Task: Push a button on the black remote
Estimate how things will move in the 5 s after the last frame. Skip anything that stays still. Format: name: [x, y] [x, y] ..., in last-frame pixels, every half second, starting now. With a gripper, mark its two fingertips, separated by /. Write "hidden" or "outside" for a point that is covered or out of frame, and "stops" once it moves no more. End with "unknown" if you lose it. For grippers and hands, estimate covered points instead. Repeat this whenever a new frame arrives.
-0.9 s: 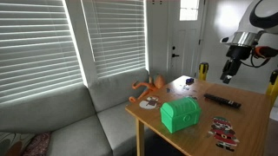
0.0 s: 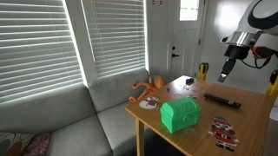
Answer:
gripper: [222, 80]/[221, 82] [221, 84]/[212, 84] [222, 84]/[207, 82] [222, 85]/[207, 83] [230, 89]/[212, 87] [229, 91]/[217, 90] [222, 93]/[220, 93] [219, 94]/[219, 94] [218, 95]/[218, 95] stops

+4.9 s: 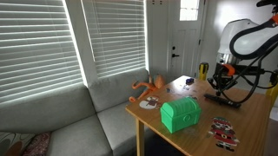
gripper: [218, 96]/[218, 96] [218, 96]/[218, 96] [218, 97]/[217, 97] [217, 97]/[217, 97] [217, 97]/[217, 97] [217, 97]/[217, 97] [217, 97]/[217, 97] [217, 96]/[217, 96] [218, 94]/[215, 94] [221, 88]/[210, 87] [228, 79]/[214, 82]

